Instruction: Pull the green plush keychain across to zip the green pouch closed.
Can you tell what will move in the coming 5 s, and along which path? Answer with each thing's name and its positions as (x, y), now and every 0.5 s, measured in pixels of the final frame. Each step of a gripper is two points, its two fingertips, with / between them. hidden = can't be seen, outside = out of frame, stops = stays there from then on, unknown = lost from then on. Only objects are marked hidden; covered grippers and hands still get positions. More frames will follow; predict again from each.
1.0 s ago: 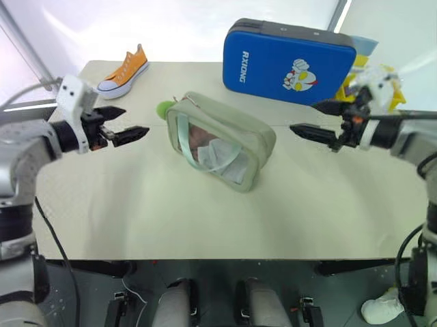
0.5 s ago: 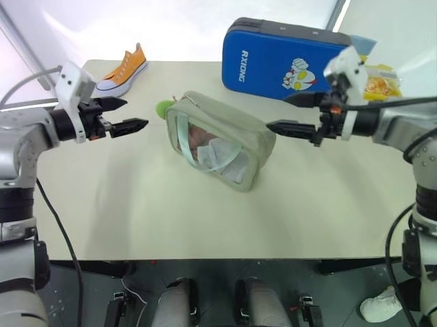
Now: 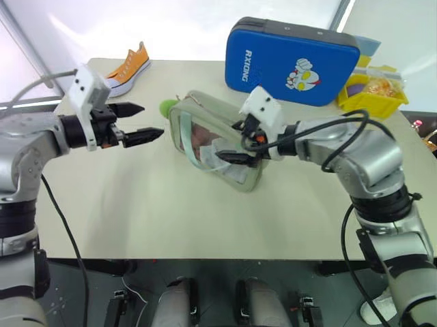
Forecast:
green plush keychain: (170, 108) (163, 118) (163, 127) (160, 133) (160, 136) (160, 136) (159, 136) (165, 97) (197, 112) stops
left gripper: (145, 108)/(165, 131) (139, 104)/(161, 127) (138, 104)/(160, 126) (140, 105)/(162, 127) (137, 112)/(158, 134) (144, 121)/(158, 135) (152, 130)/(158, 135) (157, 91)/(163, 96) (187, 103)/(198, 129) (164, 121)/(179, 148) (163, 129)/(174, 140)
right gripper: (231, 126)/(214, 153) (236, 125)/(232, 134) (240, 125)/(237, 136) (240, 126)/(237, 139) (246, 121)/(245, 142) (251, 126)/(249, 141) (257, 131)/(254, 139) (257, 131)/(253, 137) (255, 129)/(251, 136) (253, 131)/(249, 138) (235, 124)/(232, 136)

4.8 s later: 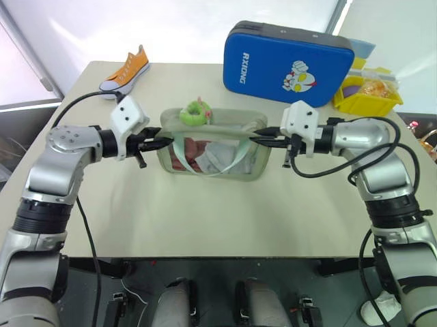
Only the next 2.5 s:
green plush keychain: (195, 113) (196, 111) (196, 110) (215, 97) (264, 104) (288, 140)
right gripper: (253, 131)/(249, 138) (210, 112)/(207, 133) (192, 104)/(190, 130) (213, 94)/(210, 109) (263, 103)/(259, 109) (287, 138)/(284, 142)

